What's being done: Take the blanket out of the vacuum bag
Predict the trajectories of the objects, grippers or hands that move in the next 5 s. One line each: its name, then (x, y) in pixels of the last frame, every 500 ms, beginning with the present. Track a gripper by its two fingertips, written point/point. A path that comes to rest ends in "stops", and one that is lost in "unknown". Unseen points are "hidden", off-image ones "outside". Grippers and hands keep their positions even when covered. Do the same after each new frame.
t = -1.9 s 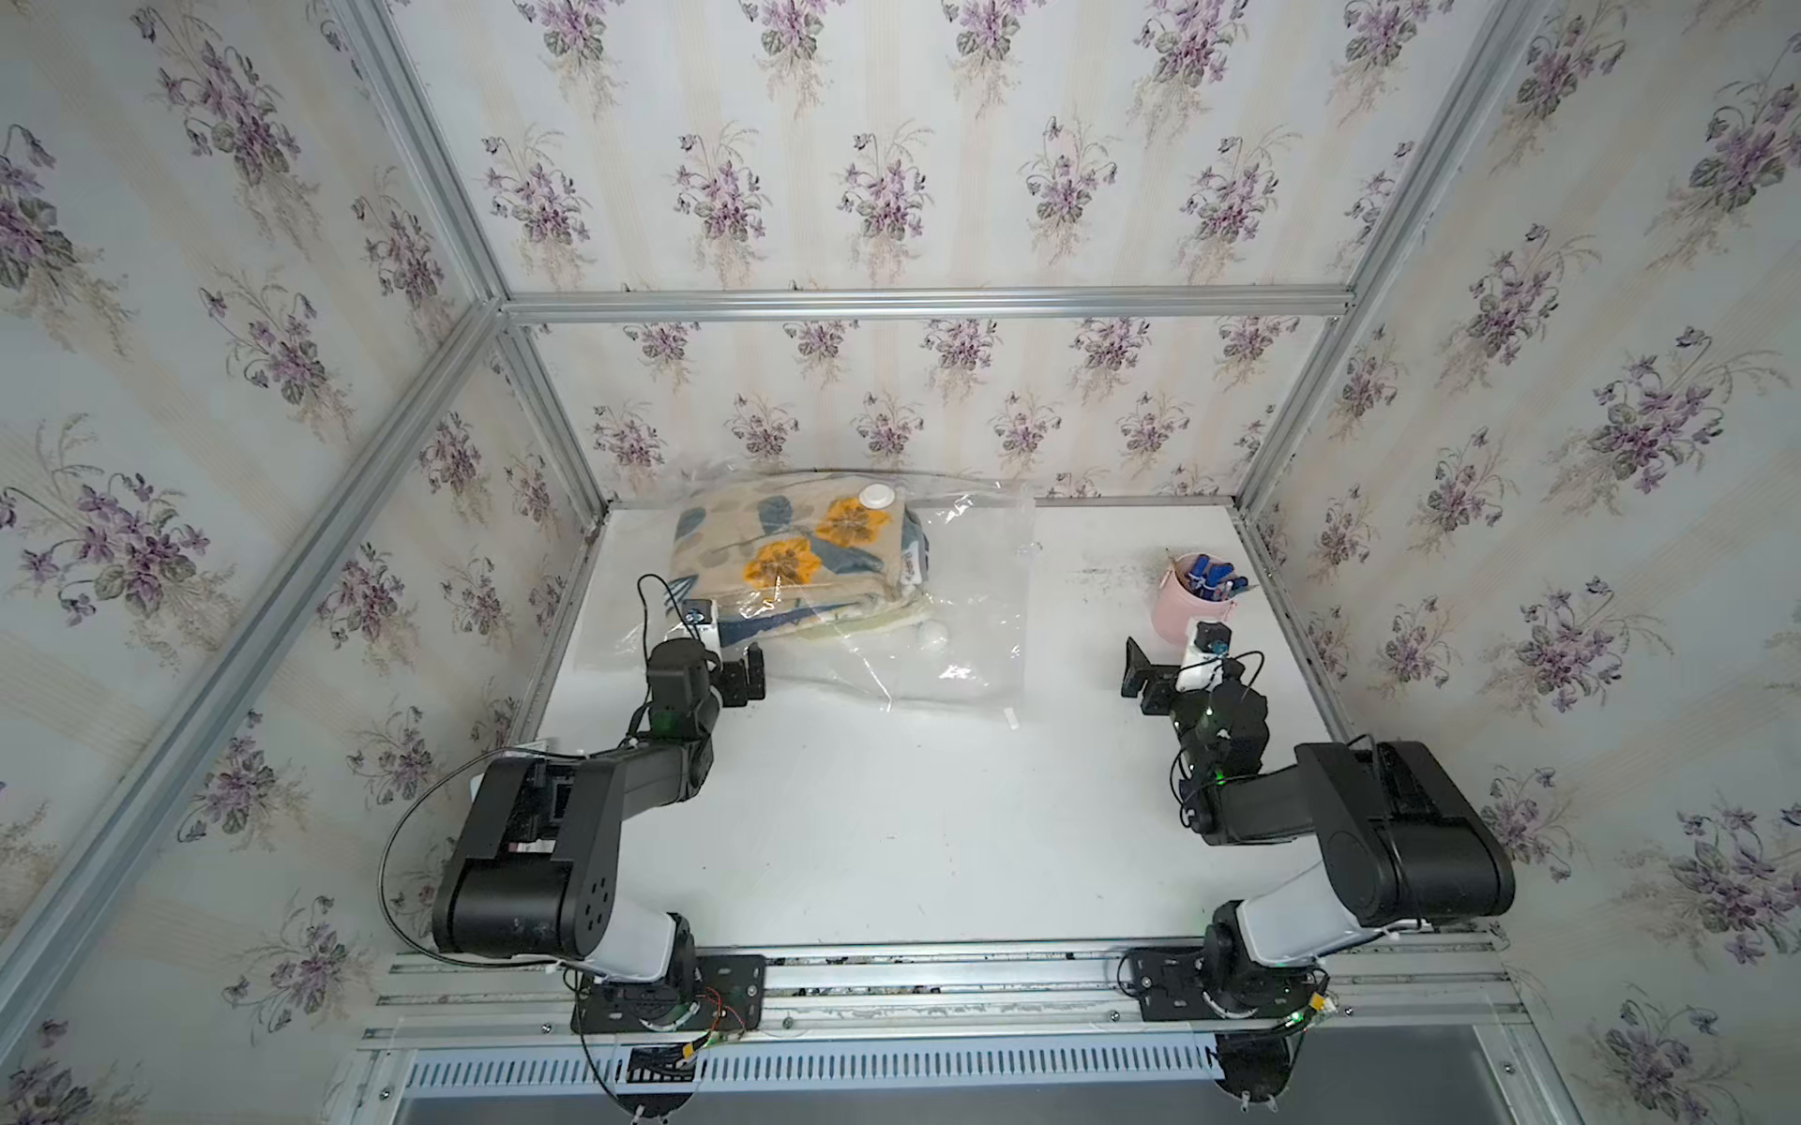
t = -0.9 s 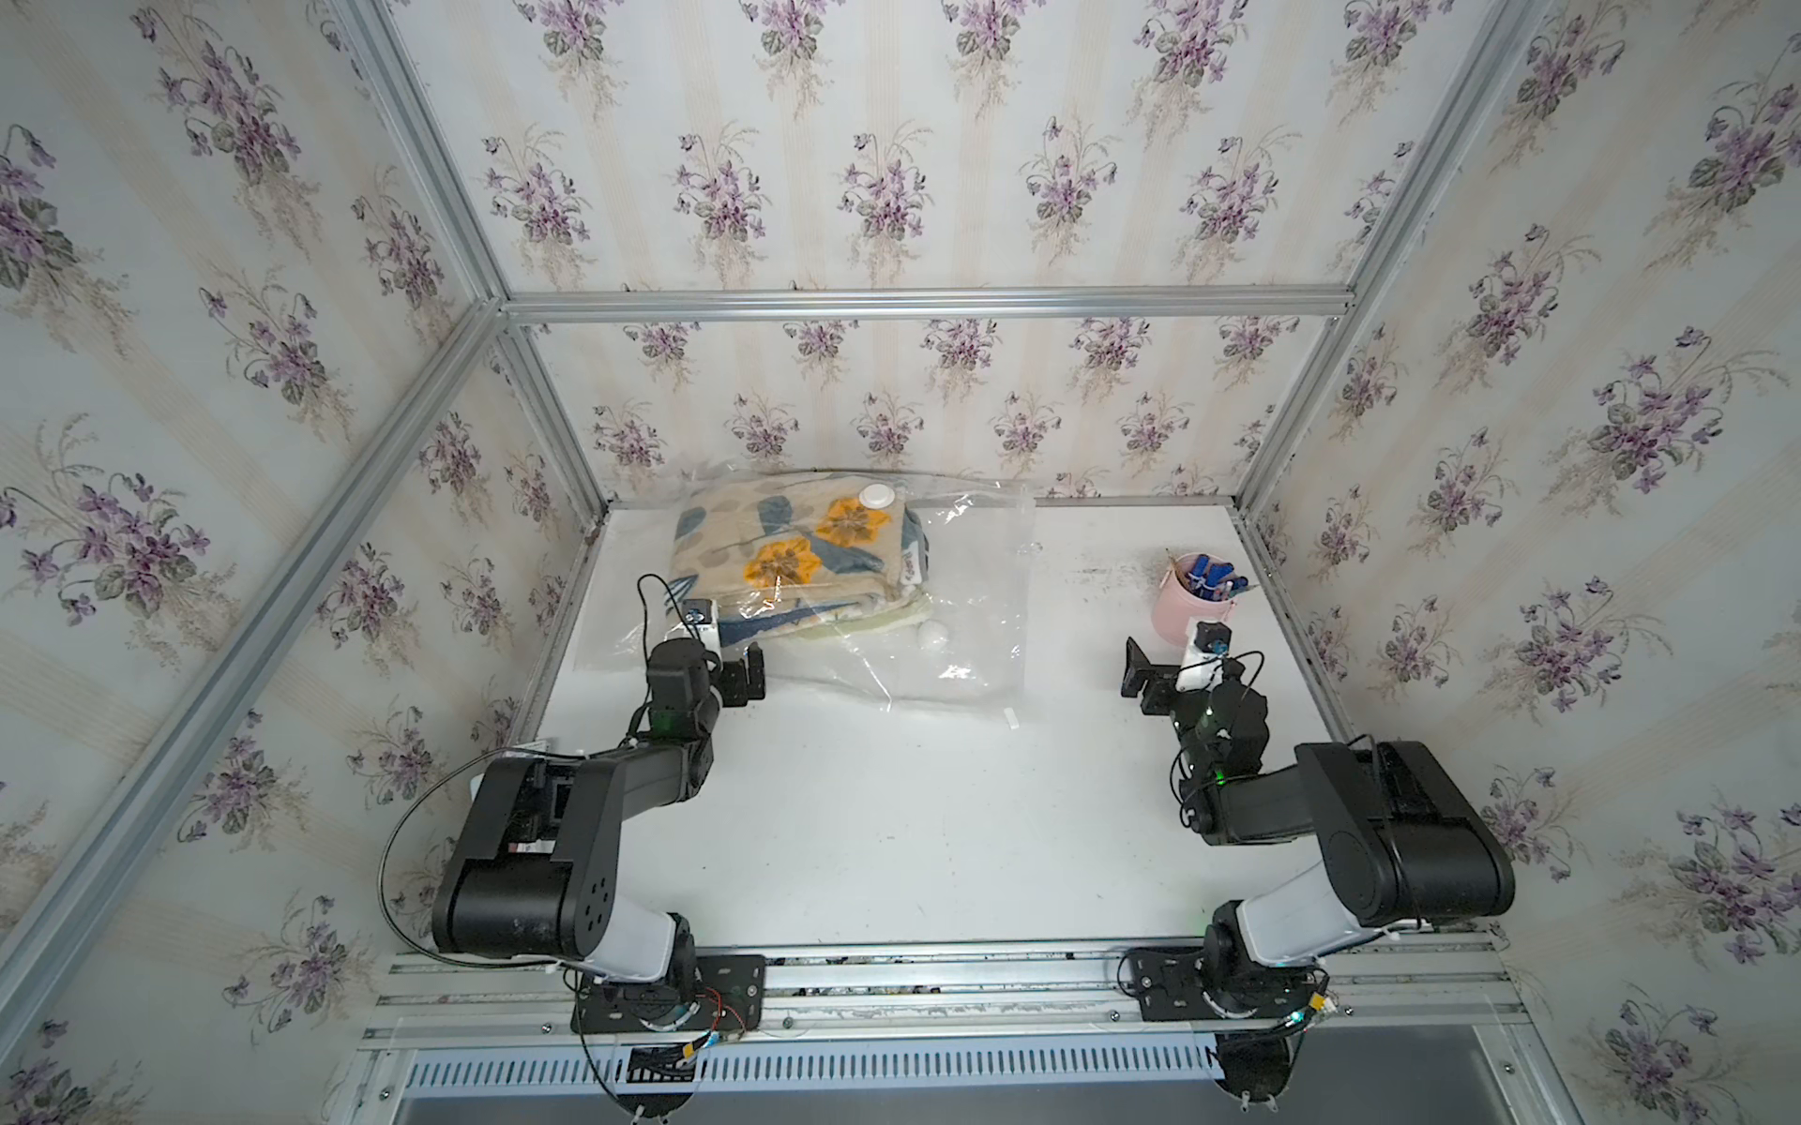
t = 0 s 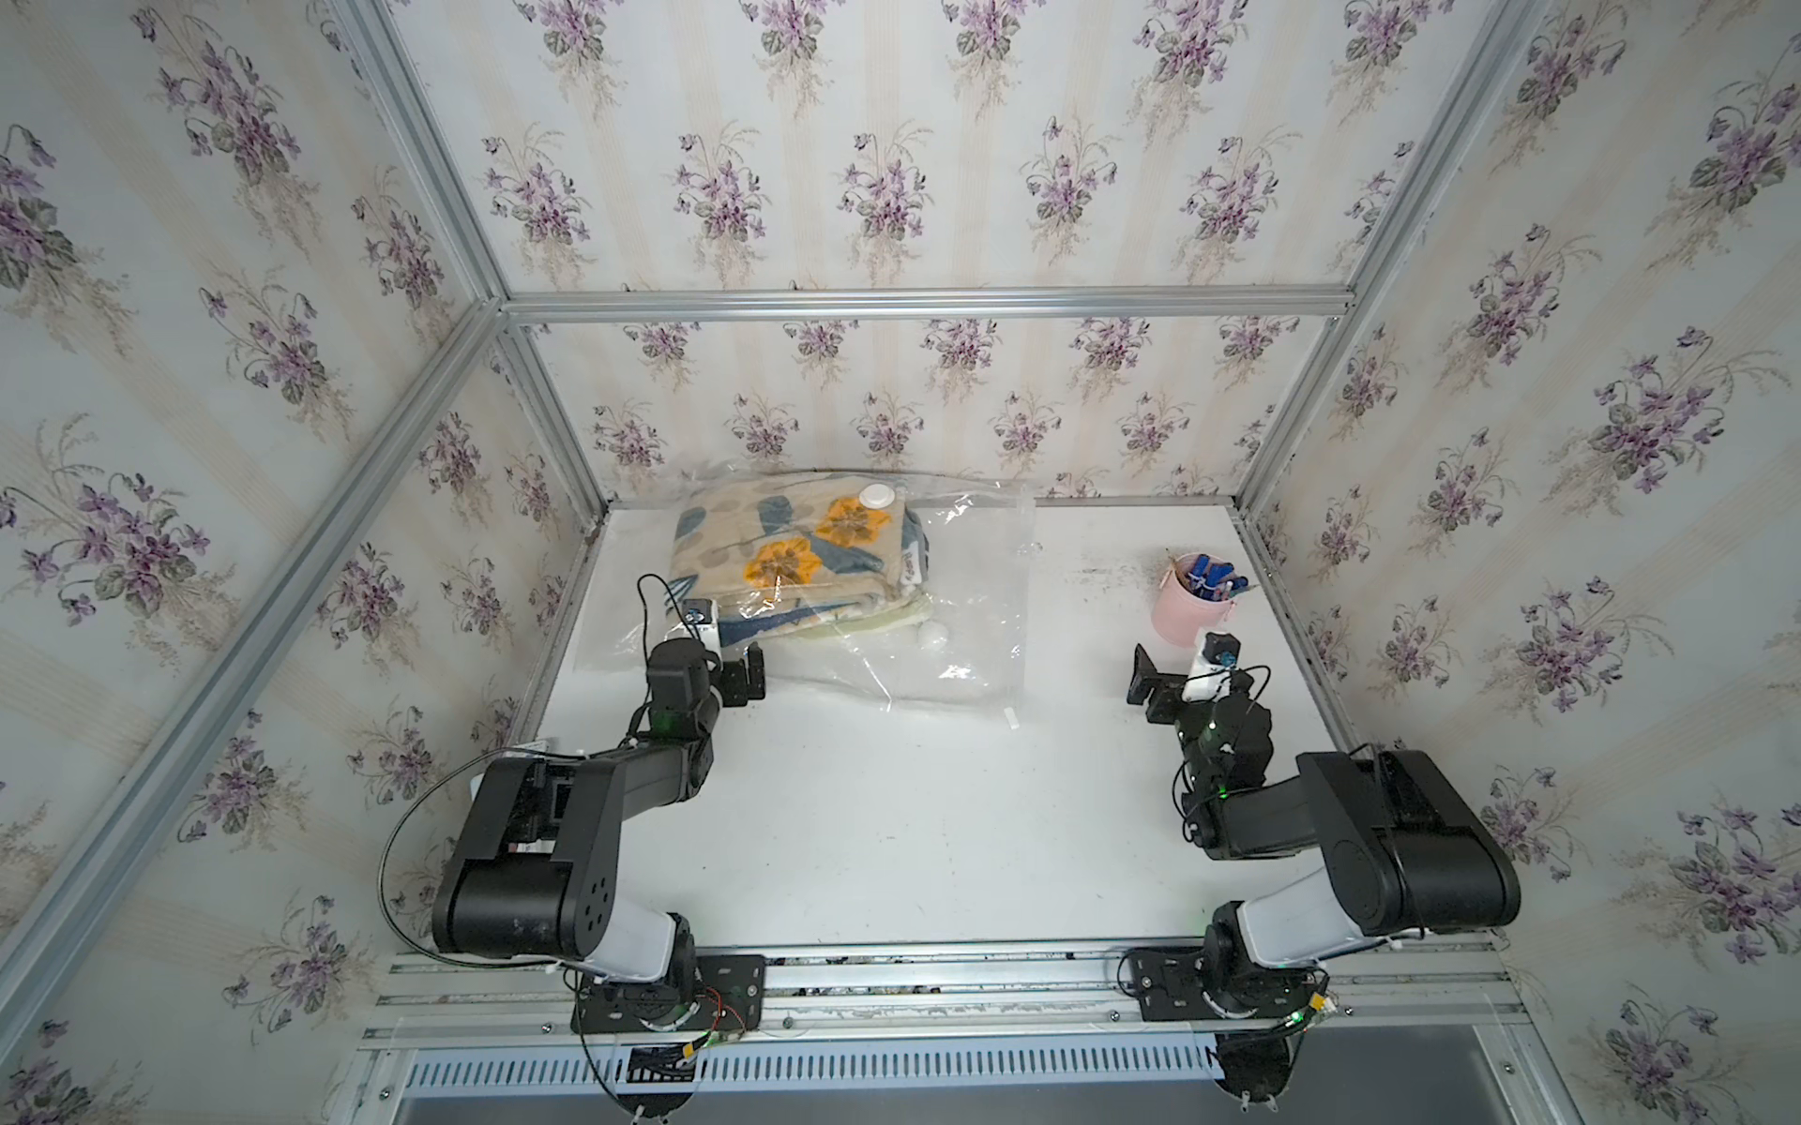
clear plastic vacuum bag: (833, 588) (833, 588) (833, 588) (833, 588) (833, 589) (836, 599) (847, 632) (850, 655) stops
beige blanket with orange flowers: (794, 548) (794, 548) (794, 548) (794, 548) (794, 548) (794, 551) (802, 576) (810, 588) stops
blue blanket with white clouds: (805, 574) (805, 574) (805, 574) (805, 574) (805, 574) (805, 577) (814, 594) (822, 607) stops
robot's left gripper: (689, 648)/(756, 647) (665, 579)/(740, 574) (678, 657)/(737, 617) (692, 688)/(746, 644) (711, 707)/(756, 667) (736, 688)/(737, 688) (741, 679)/(741, 678) (757, 651)/(758, 651) (733, 676)/(734, 675) (731, 704)/(732, 703) (739, 695)/(740, 695)
robot's right gripper: (1140, 648)/(1209, 653) (1170, 551)/(1231, 582) (1066, 581)/(1094, 596) (1019, 563)/(1046, 583) (1008, 589)/(1015, 596) (996, 635)/(997, 635) (958, 732)/(958, 733) (928, 814)/(951, 821) (987, 722)/(1031, 719) (938, 561)/(984, 561) (916, 590)/(941, 593)

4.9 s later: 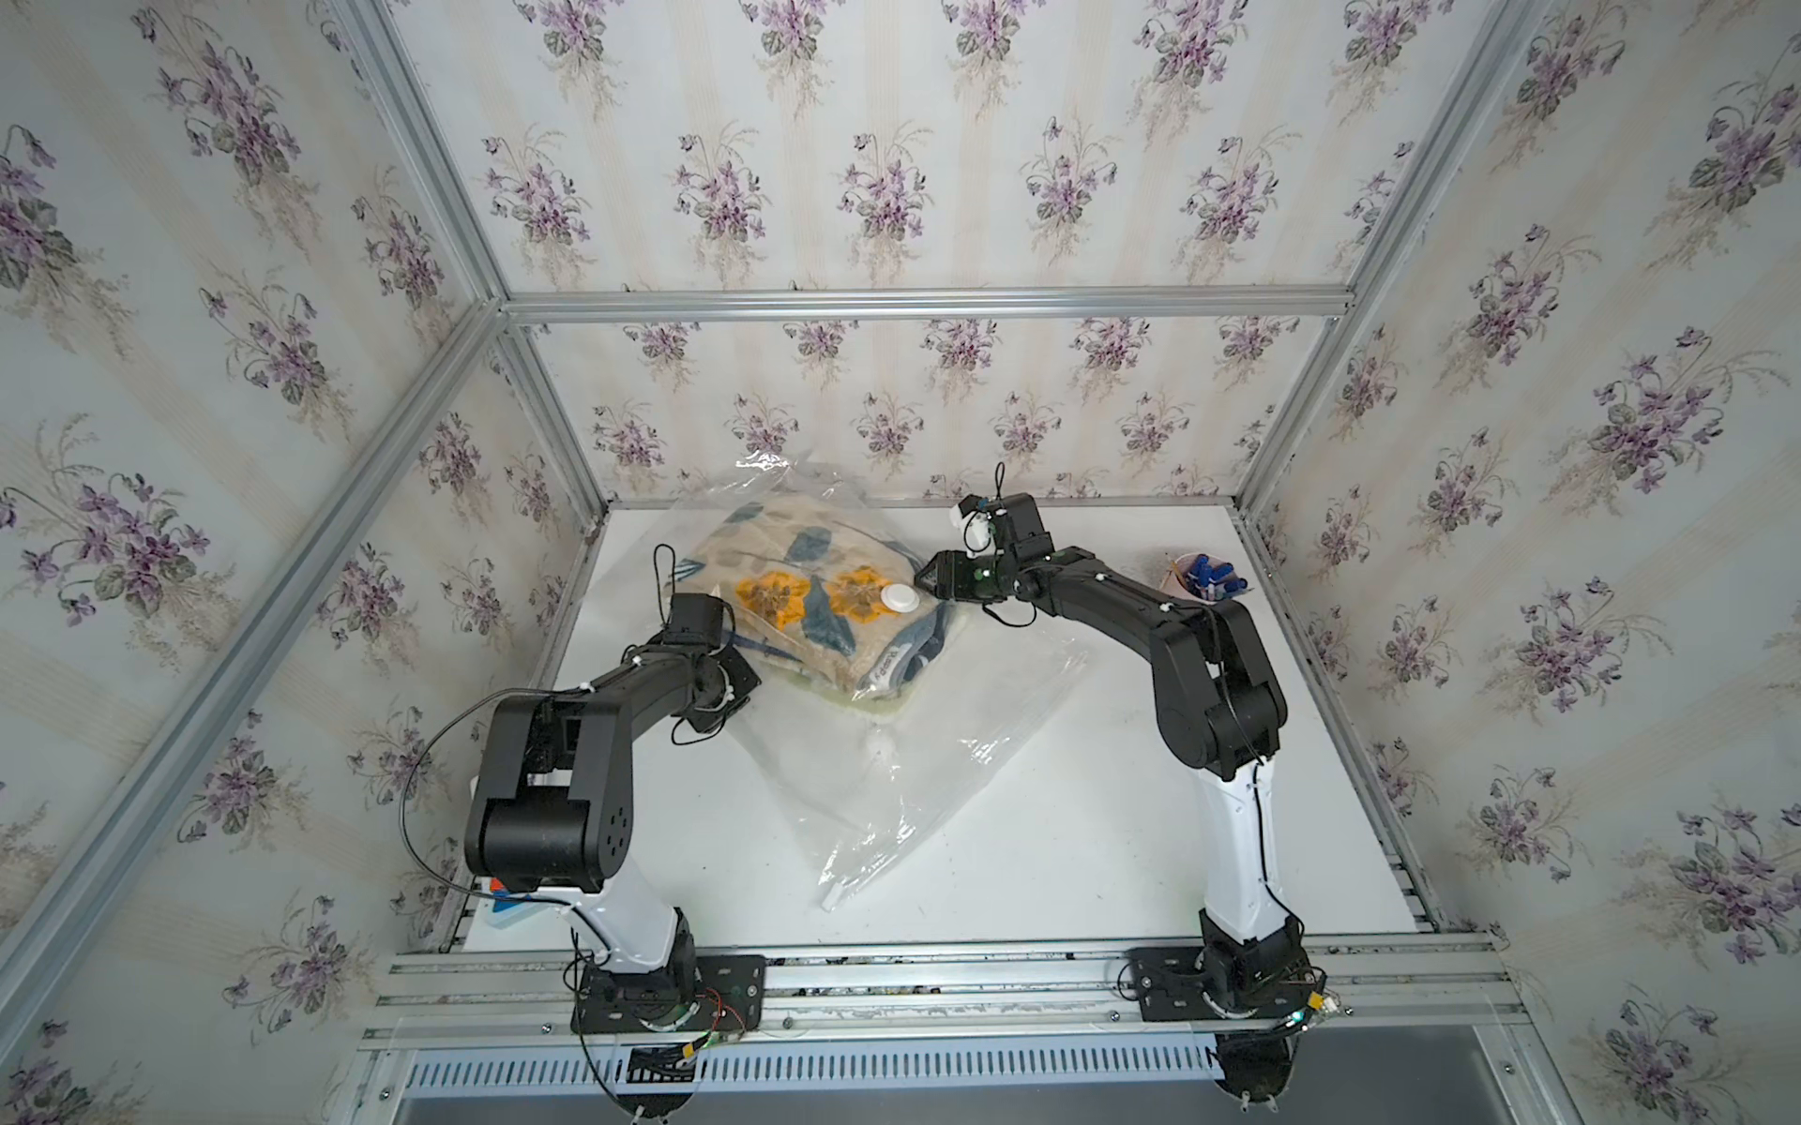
robot's left gripper: (739, 698)/(740, 697) (747, 657)/(747, 656) (721, 674)/(744, 660) (818, 766)/(879, 802) (838, 809)/(880, 871) (851, 786)/(863, 797) (870, 766)/(871, 767) (886, 745)/(888, 746) (910, 729)/(912, 730) stops
robot's right gripper: (915, 580)/(941, 583) (919, 614)/(942, 619) (966, 610)/(993, 619) (1032, 680)/(1049, 698) (1043, 749)/(1053, 770) (1050, 782)/(1053, 789) (1015, 816)/(1018, 821) (987, 781)/(989, 784) (927, 779)/(932, 785) (896, 706)/(911, 733) (885, 687)/(901, 715)

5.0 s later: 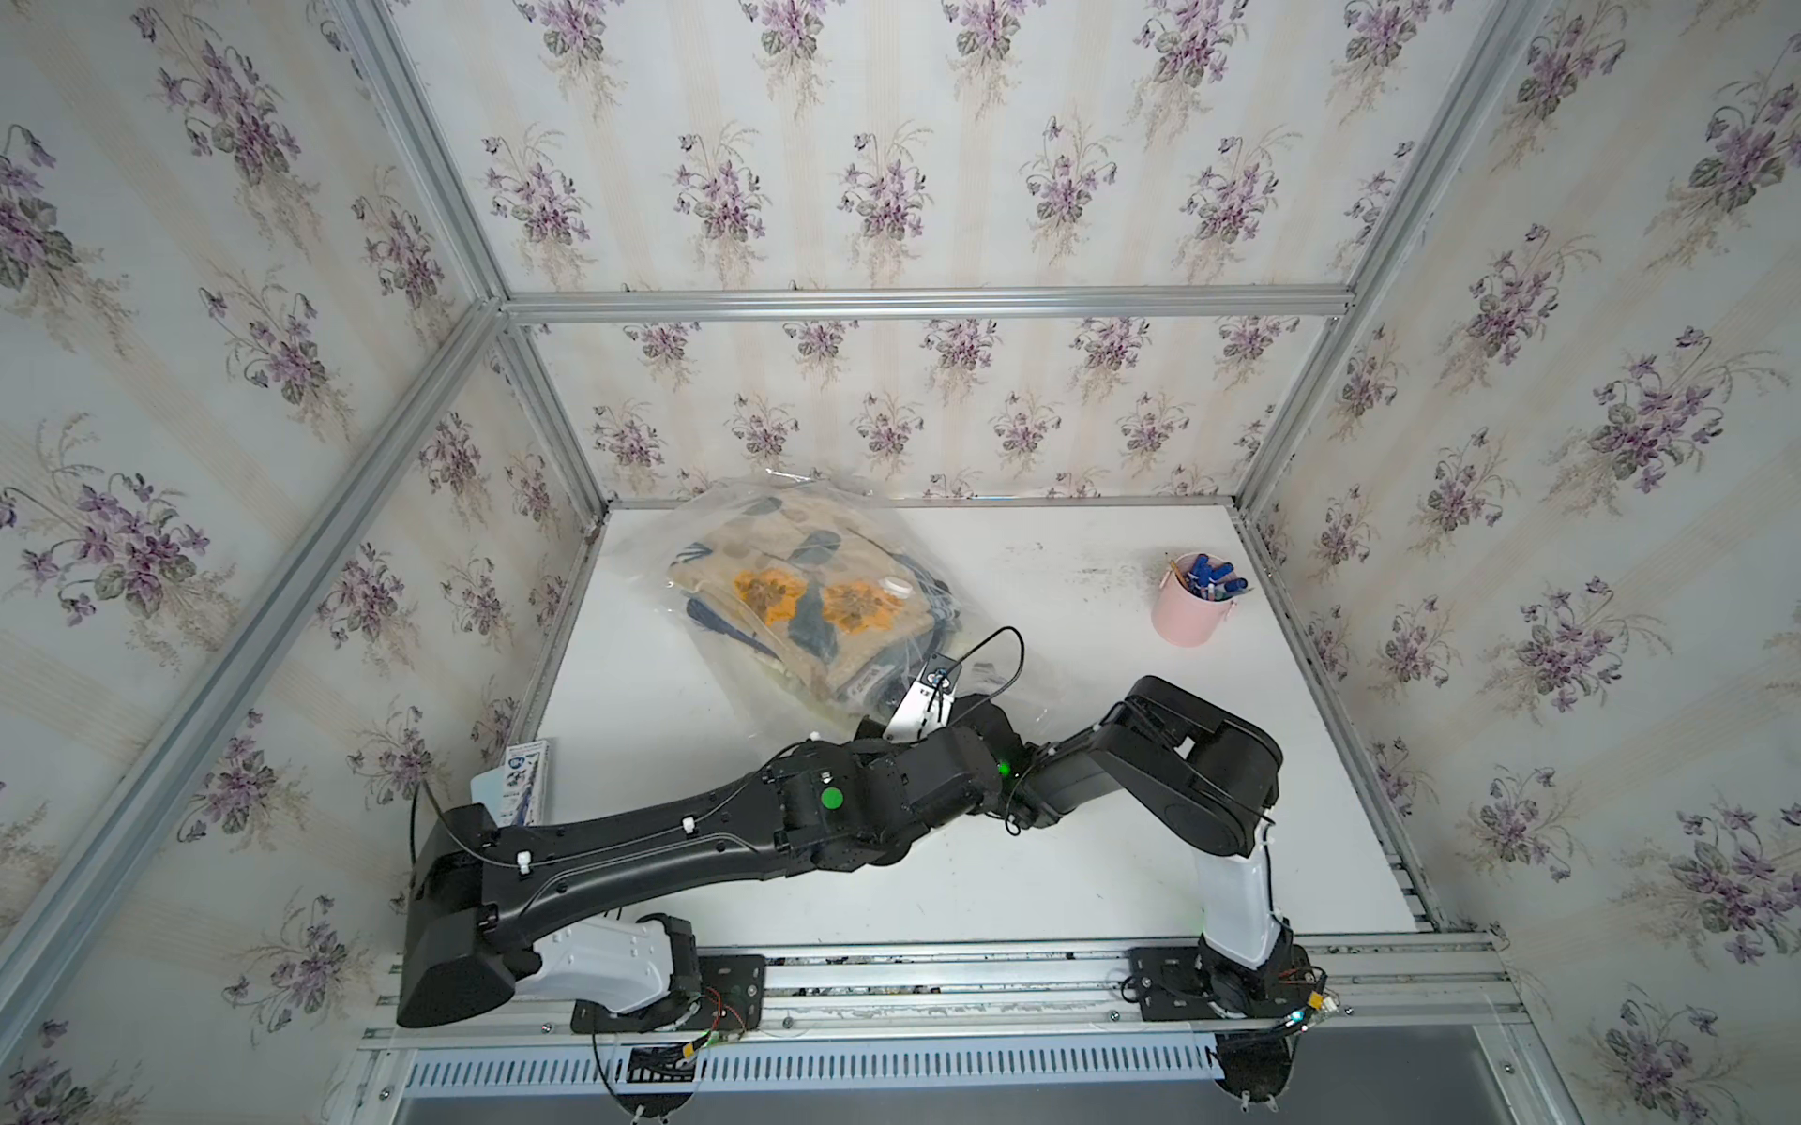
beige blanket with orange flowers: (810, 593) (810, 593) (808, 593) (809, 597) (819, 611) (826, 638) (832, 662) stops
blue blanket with white clouds: (822, 613) (822, 613) (822, 613) (822, 616) (827, 631) (833, 659) (840, 687) stops
robot's left gripper: (917, 724)/(919, 724) (912, 728)/(914, 728) (899, 732)/(901, 733) (883, 740)/(885, 740) (883, 745)/(885, 746) (870, 738)/(872, 738) (864, 730)/(867, 731) (853, 731)/(856, 731) (857, 738)/(864, 739) stops
robot's right gripper: (886, 689)/(902, 716) (889, 680)/(899, 696) (881, 674)/(894, 696) (884, 687)/(885, 689) (888, 709)/(889, 711) (894, 747)/(895, 749) (908, 791)/(909, 793) (938, 817)/(949, 833) (962, 826)/(970, 837) (932, 752)/(937, 756) (896, 768)/(905, 779)

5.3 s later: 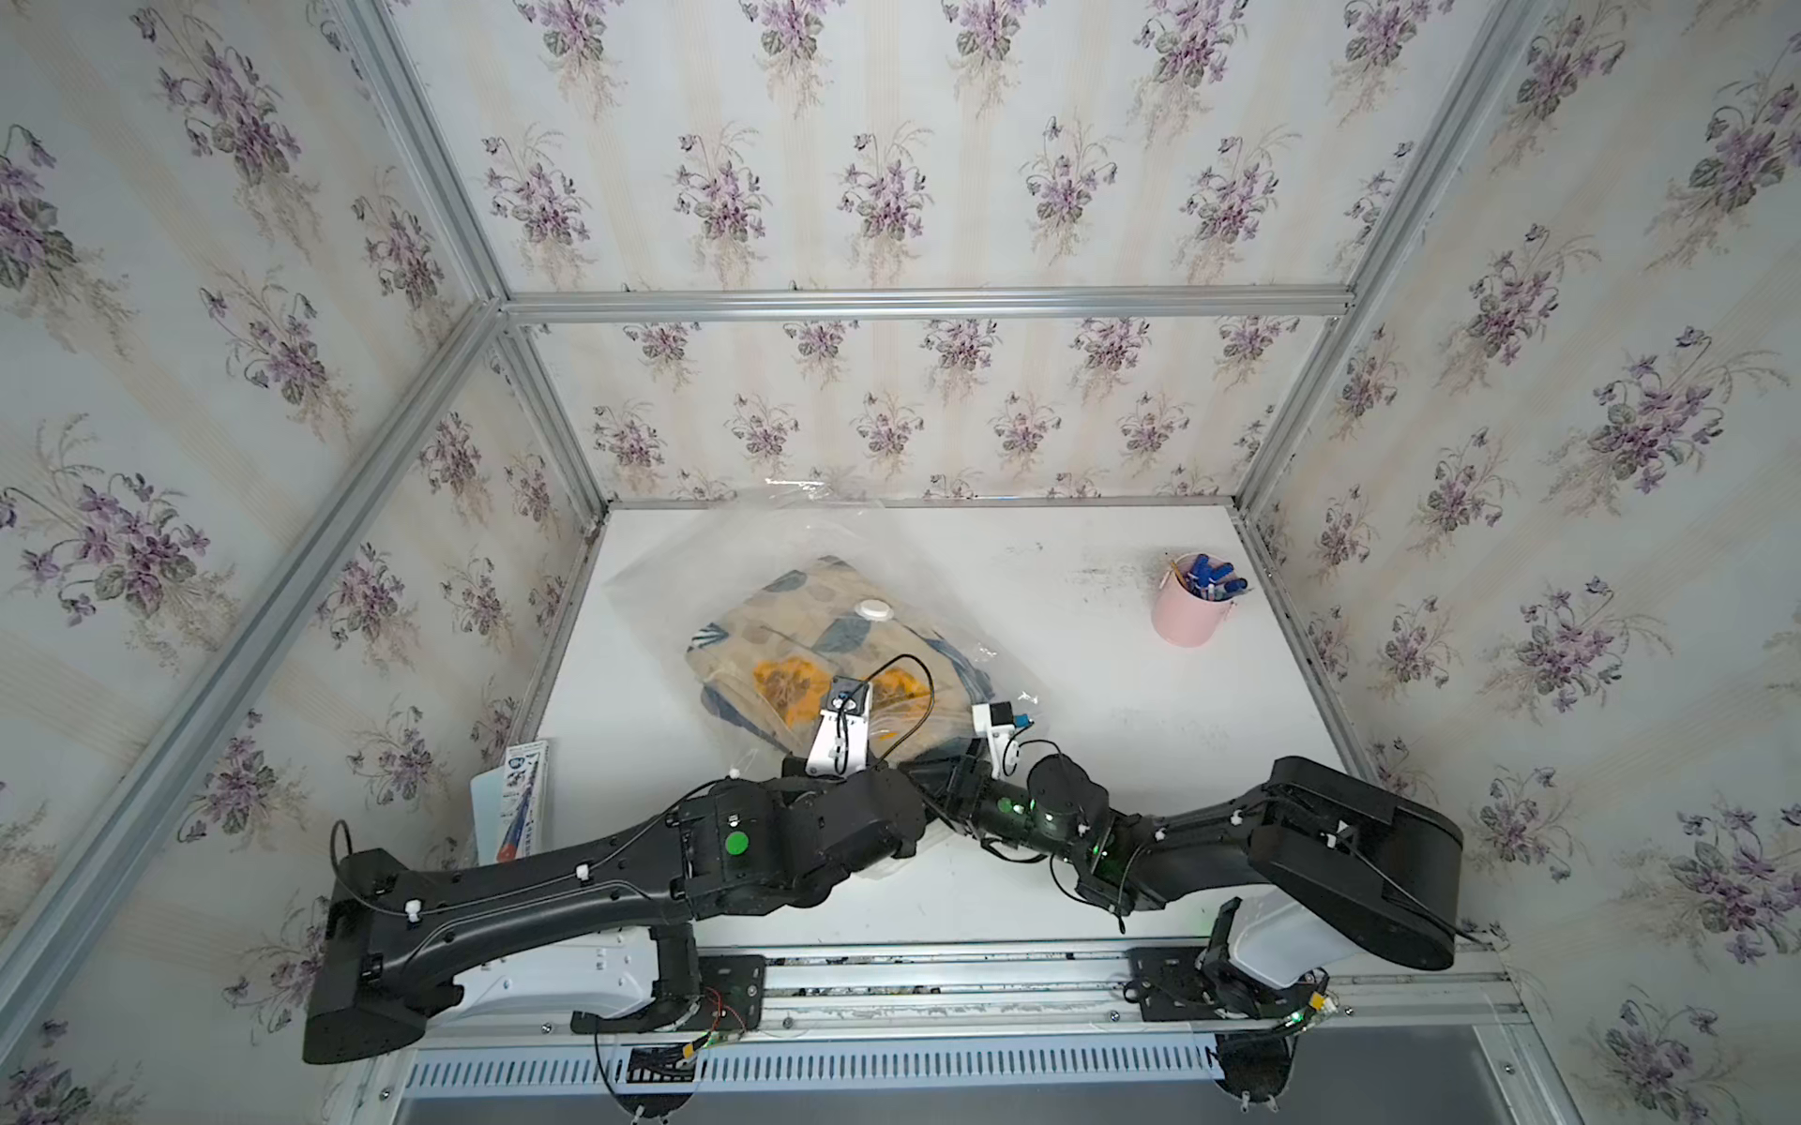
robot's right gripper: (899, 771)/(907, 782) (904, 777)/(912, 788) (918, 770)/(929, 779) (898, 757)/(910, 766) (900, 758)/(911, 770) (905, 729)/(915, 741) (888, 719)/(896, 730) (887, 720)/(895, 731) (897, 728)/(908, 742) (879, 710)/(886, 719) (884, 720)/(894, 732)

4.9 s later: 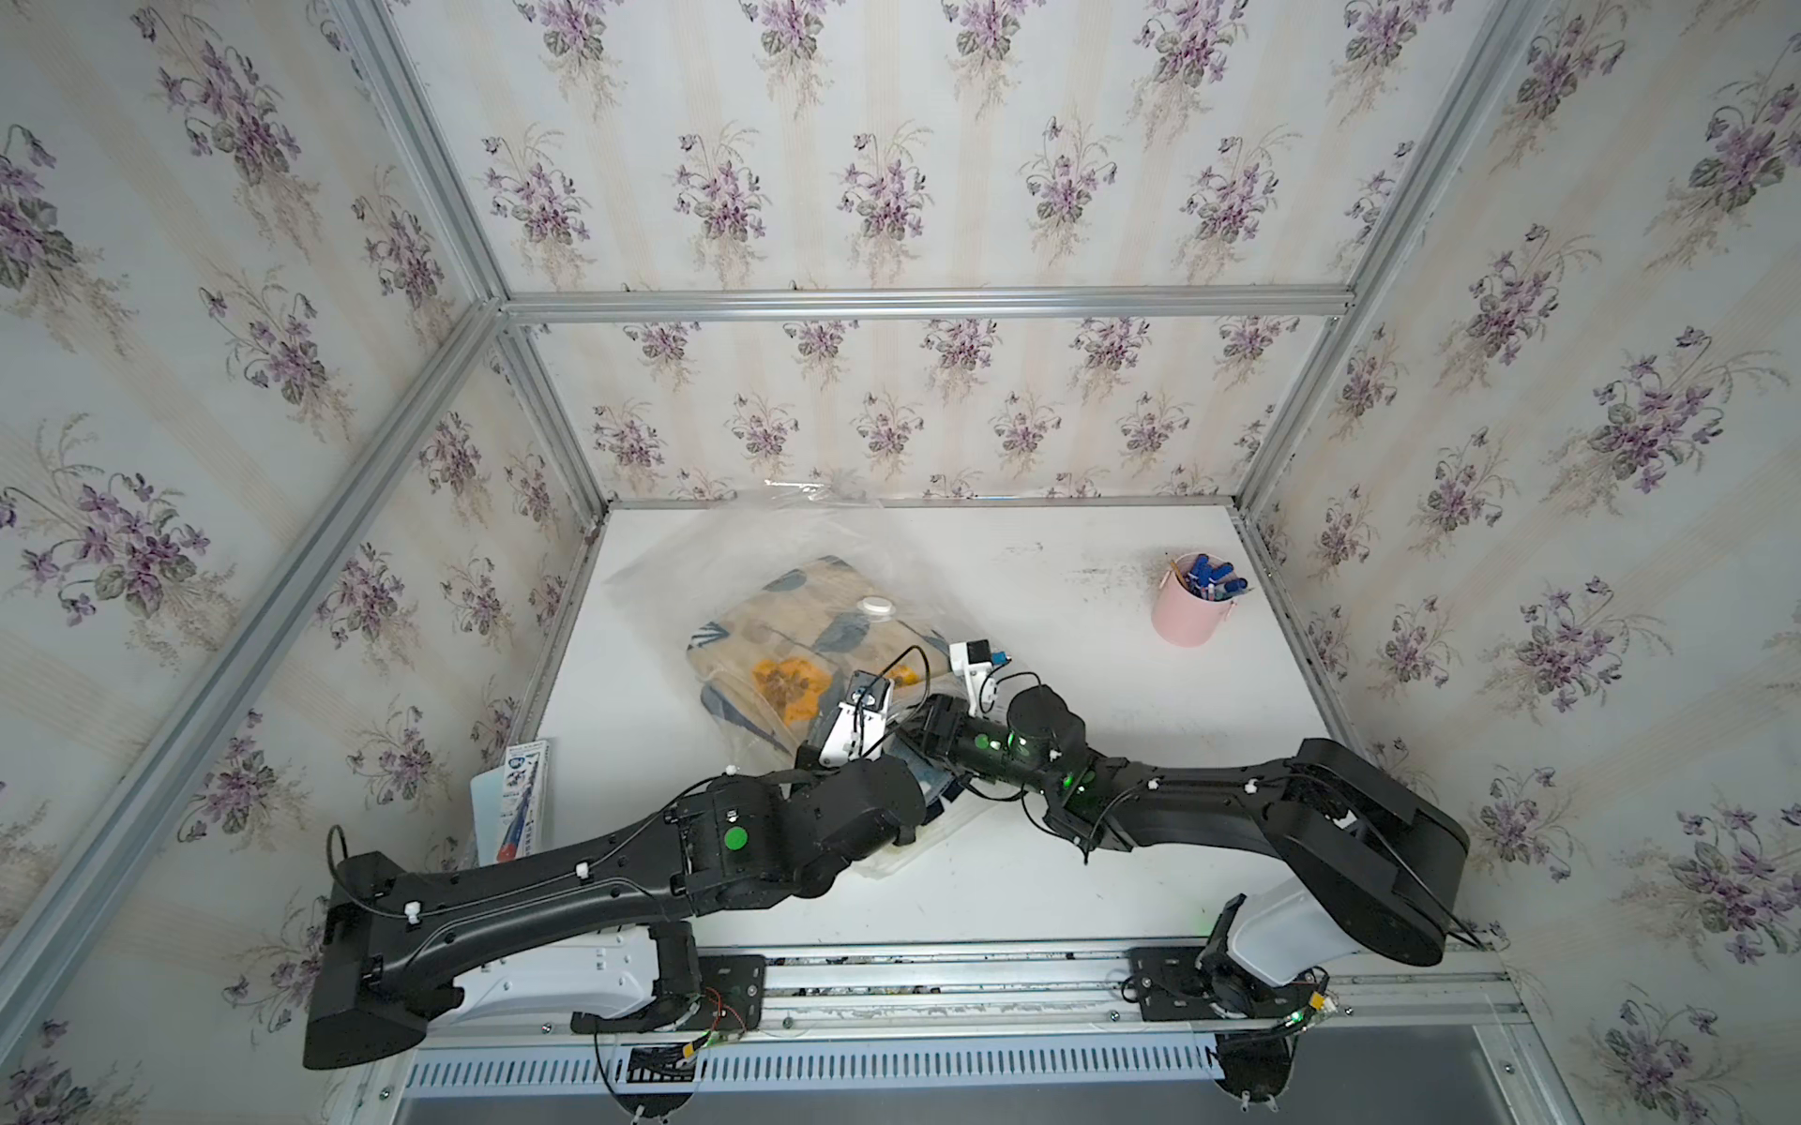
beige blanket with orange flowers: (836, 669) (836, 669) (836, 669) (833, 672) (831, 674) (875, 711) (968, 759) (1007, 668) (1047, 557) (1067, 544) (1014, 476)
robot's left gripper: (877, 739)/(879, 740) (881, 740)/(883, 741) (882, 738)/(884, 738) (876, 739)/(878, 740) (870, 732)/(872, 733) (872, 731)/(873, 732) (867, 742)/(869, 742) (849, 752)/(850, 752) (823, 764)/(824, 763) (765, 739)/(767, 738) (730, 694)/(731, 693)
robot's right gripper: (877, 710)/(885, 720) (892, 732)/(903, 747) (872, 720)/(883, 738) (861, 702)/(867, 713) (863, 697)/(864, 699) (914, 753)/(914, 754) (1006, 746)/(1006, 747) (1035, 645)/(1036, 645) (1064, 481)/(1065, 482) (1075, 471)/(1076, 472) (1037, 470)/(1037, 472)

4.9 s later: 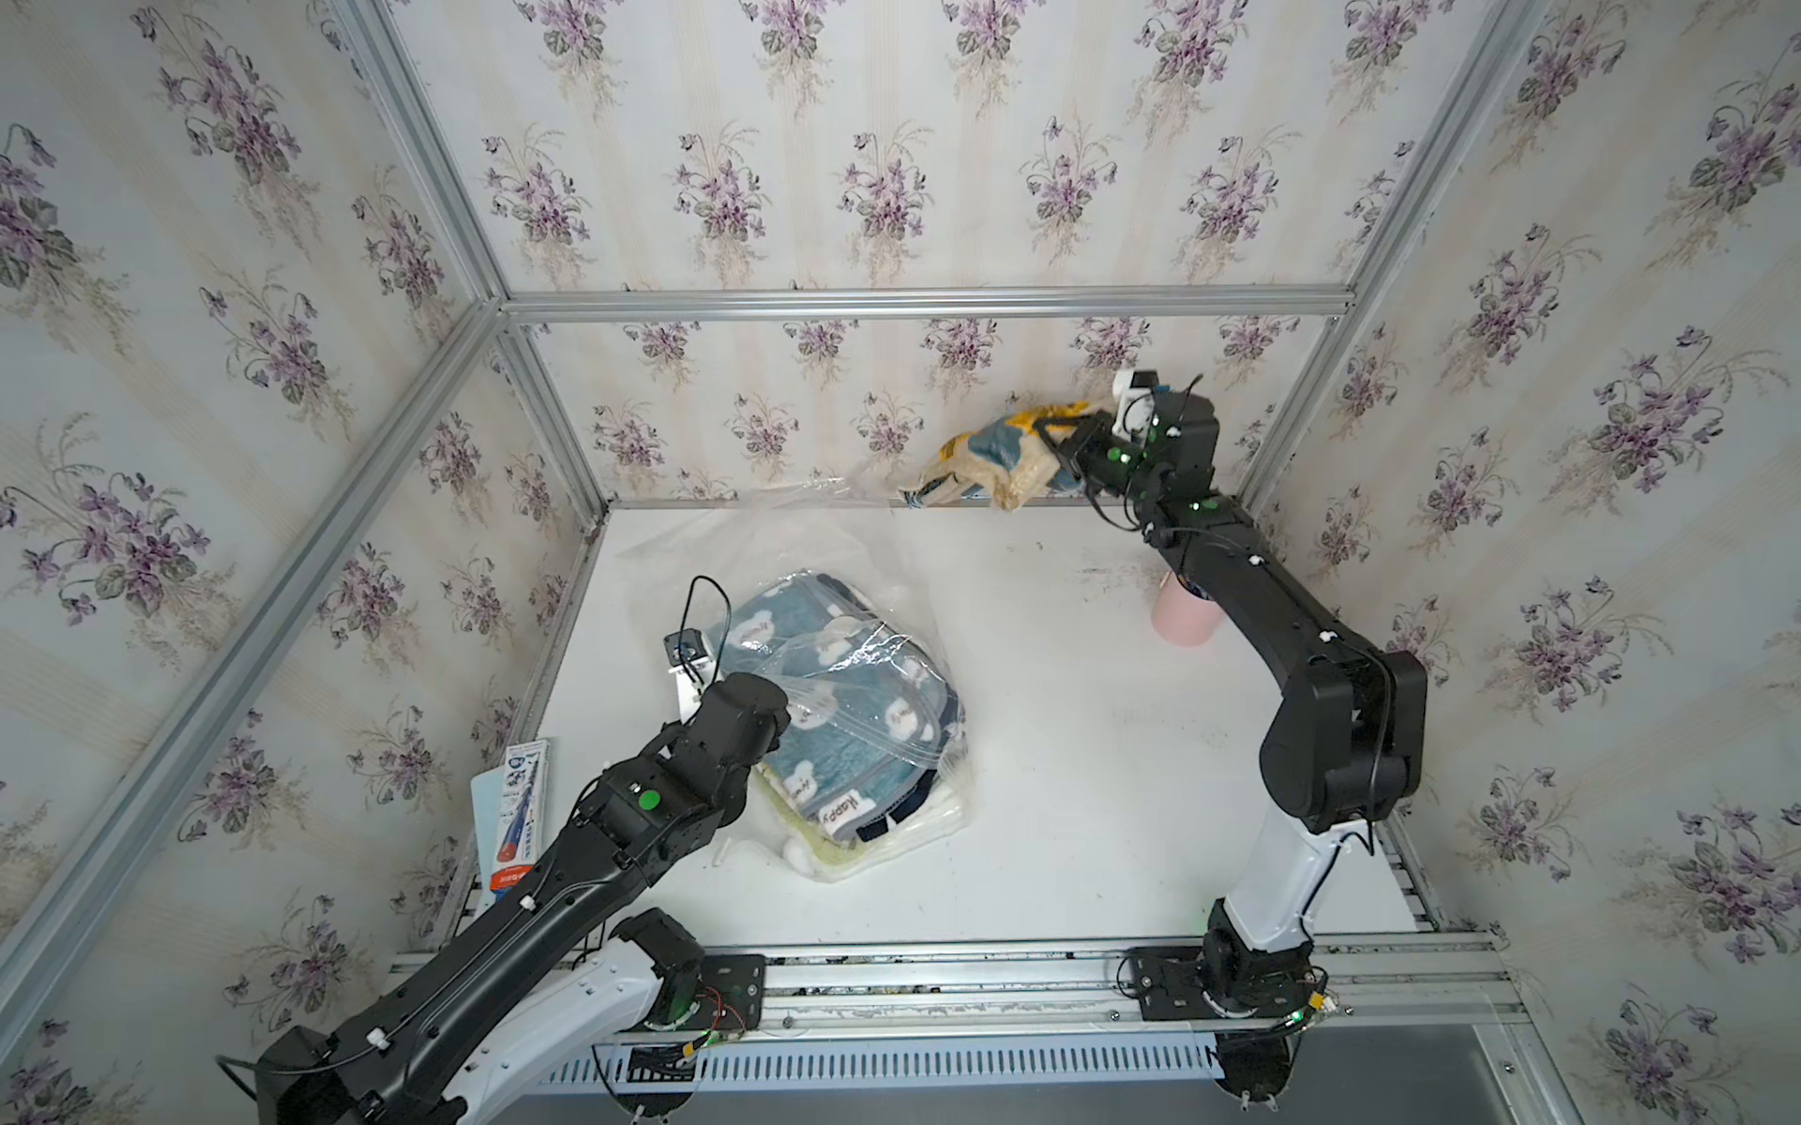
beige blanket with orange flowers: (1013, 458) (1021, 587) (1026, 619) (1027, 622) (1027, 621) (1027, 619) (1019, 625) (1018, 629) (1028, 635) (1041, 643) (1042, 646)
robot's left gripper: (729, 695)/(730, 695) (742, 699)/(744, 698) (748, 701)/(750, 701) (763, 704)/(764, 703) (763, 705)/(765, 705) (761, 710)/(762, 709) (764, 712)/(765, 712) (767, 712)/(769, 712) (768, 712)/(770, 712) (770, 715)/(771, 714) (779, 742)/(791, 741)
robot's right gripper: (1034, 424)/(1035, 426) (1053, 634)/(1054, 636) (1063, 689)/(1085, 720) (1050, 677)/(1053, 679) (997, 706)/(1036, 705) (1021, 702)/(1030, 701) (965, 700)/(1004, 701) (1045, 667)/(1072, 679) (1093, 697)/(1111, 715) (1070, 671)/(1090, 688) (1033, 684)/(1055, 696)

